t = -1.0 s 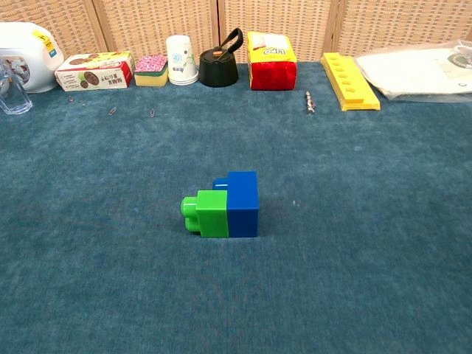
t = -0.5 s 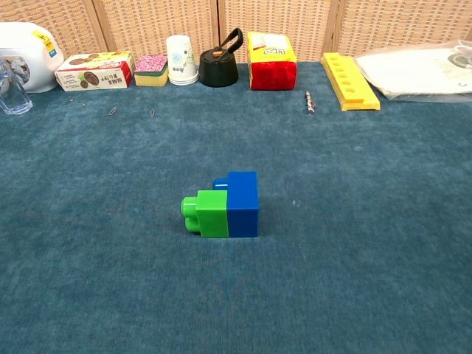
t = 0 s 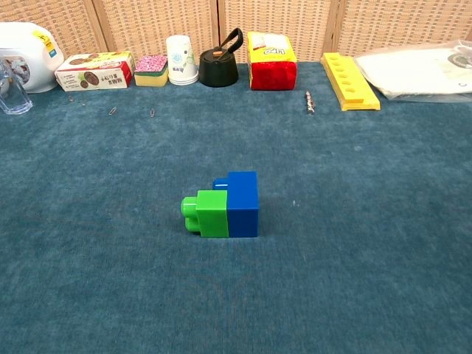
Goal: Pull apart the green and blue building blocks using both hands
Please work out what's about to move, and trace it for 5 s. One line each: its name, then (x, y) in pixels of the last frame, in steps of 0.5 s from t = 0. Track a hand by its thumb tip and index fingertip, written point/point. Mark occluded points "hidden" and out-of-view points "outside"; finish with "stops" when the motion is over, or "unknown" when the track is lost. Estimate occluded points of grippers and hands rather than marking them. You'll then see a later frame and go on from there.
green building block: (206, 213) (206, 213) (206, 213) (206, 213) (206, 213) (206, 213) (207, 213) (200, 206) (201, 182) (206, 154) (216, 111)
blue building block: (240, 203) (240, 203) (240, 203) (240, 203) (240, 203) (240, 203) (240, 202) (234, 196) (237, 179) (246, 162) (255, 130)
right robot hand: outside (468, 149)/(431, 98) (340, 177)/(302, 101) (261, 202)/(229, 112) (232, 219)/(204, 131) (242, 226)/(222, 167) (250, 226)/(237, 171) (240, 218)/(234, 164) (239, 196)/(243, 148) (250, 171)/(257, 130) (263, 133)/(274, 102)

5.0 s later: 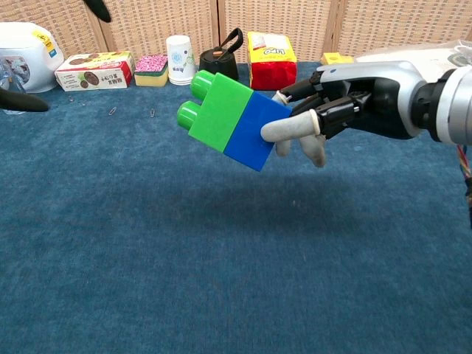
green building block: (216, 111) (232, 88) (229, 83) (226, 87) (181, 75) (70, 76) (30, 121) (61, 151) (124, 171) (146, 176) (147, 176)
blue building block: (255, 130) (271, 111) (269, 105) (274, 109) (281, 116) (300, 147) (319, 173) (327, 177) stops
left robot hand: (47, 107)/(108, 20) (169, 113)/(229, 31) (206, 123)/(265, 46) (212, 127)/(260, 63) (171, 114)/(214, 51) (63, 113)/(105, 54) (22, 155)/(64, 104) (50, 179)/(90, 136) (110, 194)/(147, 158) (102, 177)/(145, 117) (63, 143)/(103, 60)
right robot hand: (263, 133)/(274, 102) (280, 113)/(289, 86) (277, 108)/(288, 79) (284, 109)/(293, 81) (293, 118)/(300, 91) (311, 151)/(313, 119) (327, 186)/(325, 143) (350, 175)/(327, 119) (383, 124)/(361, 62) (416, 99)/(399, 35) (438, 94)/(424, 28)

